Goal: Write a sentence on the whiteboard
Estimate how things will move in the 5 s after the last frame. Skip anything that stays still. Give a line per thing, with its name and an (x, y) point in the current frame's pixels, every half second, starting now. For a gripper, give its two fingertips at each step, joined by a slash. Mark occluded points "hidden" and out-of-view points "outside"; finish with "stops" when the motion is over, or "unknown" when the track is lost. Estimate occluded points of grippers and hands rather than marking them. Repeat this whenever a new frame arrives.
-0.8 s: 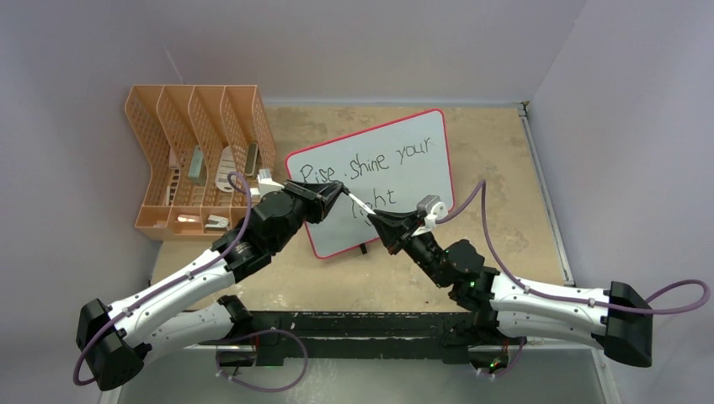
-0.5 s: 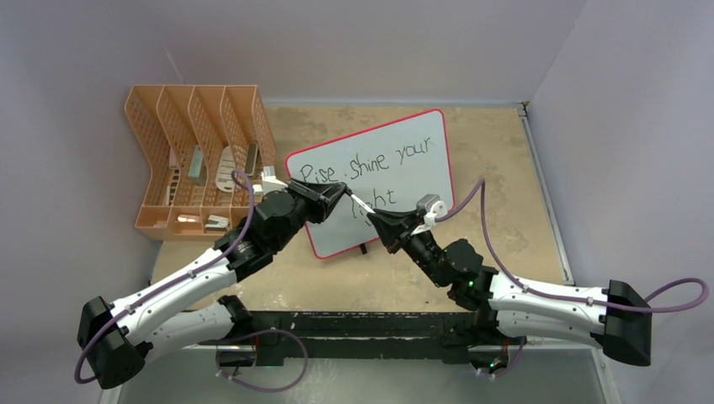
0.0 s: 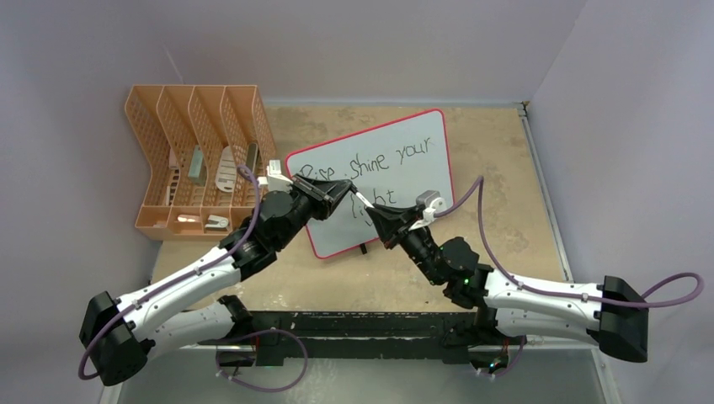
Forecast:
white marker with black cap: (367, 203) (369, 196) (375, 197) (376, 201) (377, 200) (379, 198) (380, 197) (388, 195) (408, 202) (433, 230) (442, 240)
robot's left gripper: (349, 184)/(350, 182) (349, 185)/(351, 180) (348, 183)/(354, 176) (360, 177)/(362, 175) (364, 176)/(365, 175) (368, 175)/(368, 174) (372, 176)/(372, 175) (370, 182)/(372, 180) (345, 189)/(363, 188) (282, 163)/(312, 161) (258, 156)/(293, 156)
robot's right gripper: (368, 206)/(371, 204) (373, 202)/(376, 201) (378, 204)/(381, 203) (377, 206)/(380, 204) (378, 205)/(380, 203) (380, 201)/(382, 199) (382, 200)/(385, 198) (384, 200)/(386, 198) (410, 205)/(412, 205) (435, 231)/(438, 233) (445, 232)/(447, 234)

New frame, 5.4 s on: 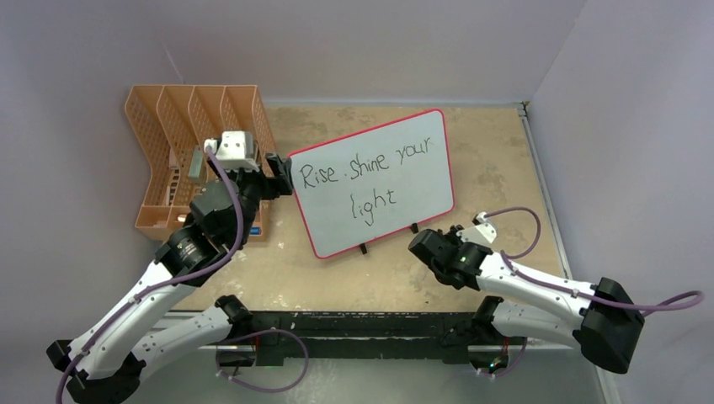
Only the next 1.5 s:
robot's left gripper: (251, 157)/(286, 157) (243, 159)/(278, 158) (234, 176)/(275, 176) (215, 203)/(254, 203)
robot's right gripper: (439, 240)/(442, 243) (433, 243)/(441, 251) (445, 197)/(468, 219) (512, 187)/(533, 208)

